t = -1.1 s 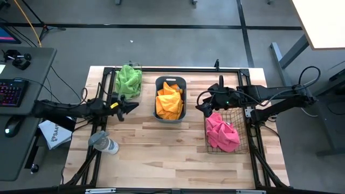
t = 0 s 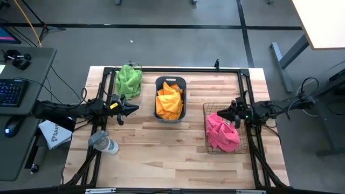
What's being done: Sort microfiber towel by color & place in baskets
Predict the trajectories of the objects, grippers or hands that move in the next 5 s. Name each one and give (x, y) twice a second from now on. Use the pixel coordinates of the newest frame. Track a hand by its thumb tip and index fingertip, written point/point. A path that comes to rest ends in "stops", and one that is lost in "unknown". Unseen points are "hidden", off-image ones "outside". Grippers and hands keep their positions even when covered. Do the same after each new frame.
human hand: outside outside outside outside outside outside outside outside outside (3, 135)/(13, 124) (1, 128)/(11, 116)

